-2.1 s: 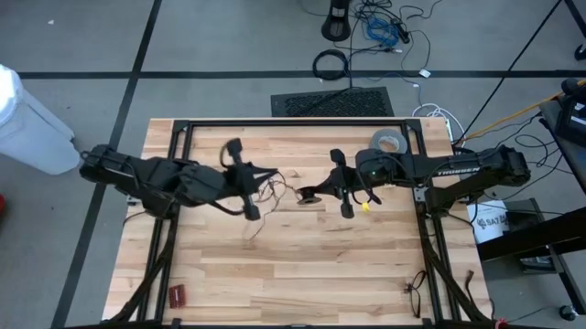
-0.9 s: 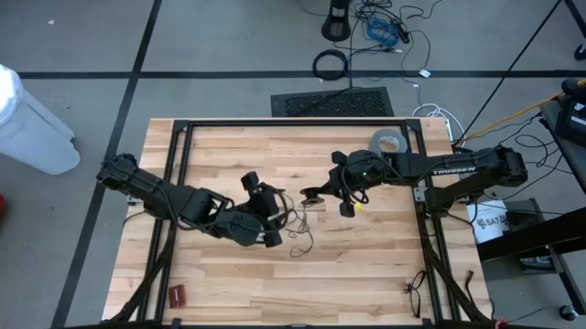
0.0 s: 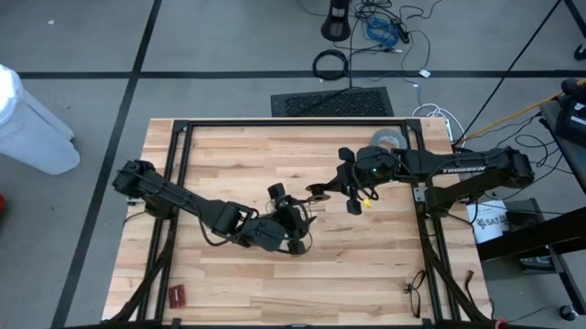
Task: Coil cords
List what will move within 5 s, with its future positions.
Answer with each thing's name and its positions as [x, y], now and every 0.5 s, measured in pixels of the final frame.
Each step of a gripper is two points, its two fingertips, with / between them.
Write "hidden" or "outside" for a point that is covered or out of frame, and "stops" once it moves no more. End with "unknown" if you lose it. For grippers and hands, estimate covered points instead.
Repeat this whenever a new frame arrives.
small black spool: [318, 193] [320, 196] [320, 198] [320, 198] [320, 198] [320, 198] [320, 198] [316, 195] [316, 201] [317, 207] [316, 207]
robot's left gripper: [310, 200]/[316, 215] [317, 203]/[319, 212] [309, 203]/[312, 211] [314, 201]/[317, 211] [309, 199]/[312, 210] [315, 199]/[318, 209] [316, 202]/[316, 203] [313, 202]/[313, 202] [312, 210]/[312, 210] stops
robot's right gripper: [323, 189]/[323, 189] [324, 192]/[324, 192] [325, 194]/[325, 194] [325, 193]/[325, 193] [325, 194]/[325, 194] [325, 194]/[325, 194] [324, 193]/[324, 193] [331, 190]/[330, 188] [340, 199]/[338, 190] [323, 200]/[321, 191] [321, 201]/[321, 199]

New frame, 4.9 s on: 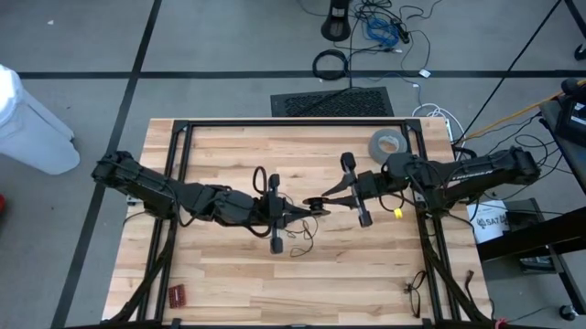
small black spool: [316, 207] [316, 207] [327, 194] [338, 182] [338, 183] [339, 184] [339, 184] [339, 184] [339, 184] [338, 187] [329, 184]
thin dark wire: [289, 226] [289, 226] [292, 223] [294, 219] [294, 220] [294, 220] [294, 221] [294, 221] [292, 219] [285, 211] [279, 209]
robot's left gripper: [311, 213]/[311, 213] [311, 210]/[311, 215] [295, 207]/[300, 224] [314, 218]/[320, 232] [325, 200]/[333, 214] [333, 205]/[338, 218] [332, 200]/[338, 213] [331, 196]/[335, 204] [324, 192]/[324, 192] [294, 179]/[295, 179] [292, 180]/[292, 180]
robot's right gripper: [322, 201]/[321, 196] [321, 200]/[321, 200] [332, 179]/[332, 179] [345, 174]/[345, 174] [345, 177]/[345, 177] [345, 176]/[345, 176] [345, 176]/[345, 176] [345, 176]/[345, 176] [345, 177]/[345, 177] [345, 181]/[345, 181] [334, 179]/[334, 179]

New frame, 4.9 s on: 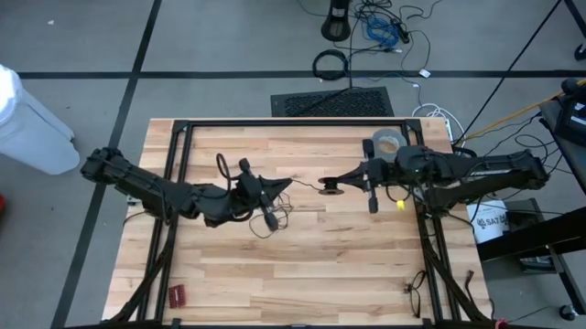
small black spool: [331, 186] [321, 176] [312, 167] [304, 160] [307, 163] [312, 166] [318, 168] [319, 170] [319, 168] [322, 169] [332, 170]
thin dark wire: [278, 208] [282, 211] [286, 214] [290, 217] [291, 219] [292, 219] [294, 219] [297, 218] stops
robot's left gripper: [291, 179]/[291, 180] [294, 178]/[294, 179] [305, 173]/[305, 174] [317, 181]/[317, 182] [317, 188]/[317, 188] [315, 187]/[316, 189] [327, 192]/[327, 193] [343, 188]/[343, 189] [343, 182]/[344, 183] [341, 183]/[342, 185] [335, 187]/[340, 195]
robot's right gripper: [336, 180]/[336, 180] [321, 173]/[321, 173] [310, 159]/[310, 159] [312, 156]/[312, 156] [314, 159]/[314, 158] [328, 165]/[328, 165] [326, 163]/[326, 163] [325, 165]/[325, 165] [325, 166]/[325, 166] [328, 166]/[328, 166] [339, 164]/[339, 164]

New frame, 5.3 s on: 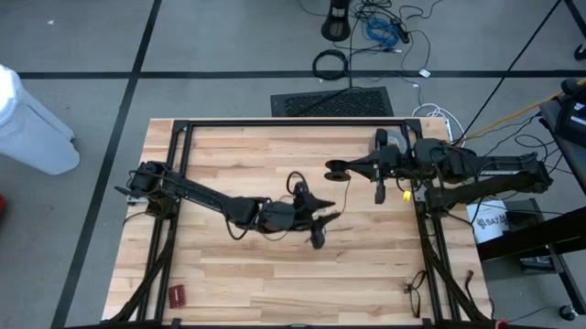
robot's left gripper: [335, 204]/[339, 214] [325, 204]/[330, 214] [323, 203]/[327, 212] [325, 206]/[329, 214] [325, 217]/[325, 217] [308, 219]/[308, 220] [297, 210]/[299, 212] [303, 191]/[310, 204] [328, 189]/[334, 203] [334, 194]/[337, 205] [334, 199]/[336, 205]

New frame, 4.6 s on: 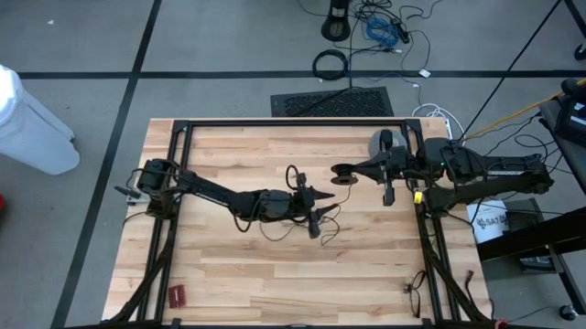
small black spool: [344, 175] [344, 175] [344, 176] [343, 176] [339, 180] [335, 184] [333, 188] [329, 192] [322, 196] [318, 200] [319, 192]
robot's left gripper: [334, 196]/[337, 206] [334, 200]/[335, 204] [331, 201]/[331, 201] [325, 200]/[325, 200] [316, 197]/[316, 198] [306, 192]/[306, 192] [298, 192]/[298, 192] [297, 190]/[297, 190] [294, 195]/[294, 195] [288, 193]/[288, 194] [290, 187]/[290, 187]
robot's right gripper: [350, 168]/[350, 168] [350, 168]/[350, 168] [350, 169]/[350, 169] [350, 169]/[350, 169] [345, 173]/[345, 173] [339, 177]/[339, 177] [336, 182]/[336, 182] [335, 185]/[335, 185] [326, 189]/[326, 189] [322, 197]/[322, 197] [323, 188]/[323, 188]

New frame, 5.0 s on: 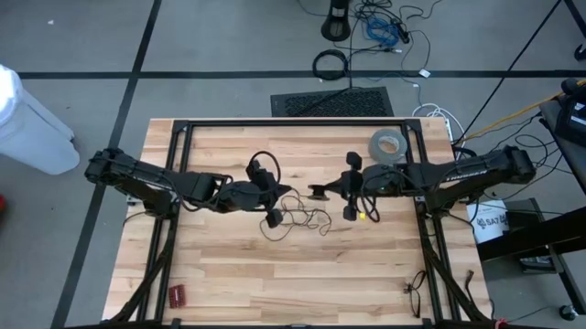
small black spool: [319, 192] [311, 183] [309, 176] [309, 178] [309, 182] [315, 181] [321, 186] [325, 192] [327, 194] stops
robot's left gripper: [290, 187]/[290, 187] [297, 183]/[297, 184] [316, 186]/[316, 186] [320, 195]/[320, 196] [318, 194]/[323, 204] [316, 212]/[320, 225] [314, 220]/[319, 232] [312, 232]/[318, 245] [320, 212]/[326, 224] [327, 219]/[330, 231] [329, 219]/[330, 223]
robot's right gripper: [323, 188]/[323, 188] [317, 180]/[317, 180] [316, 174]/[316, 174] [315, 176]/[315, 176] [314, 181]/[314, 181] [322, 178]/[322, 178] [328, 181]/[328, 181] [332, 187]/[332, 187] [334, 191]/[334, 191] stops

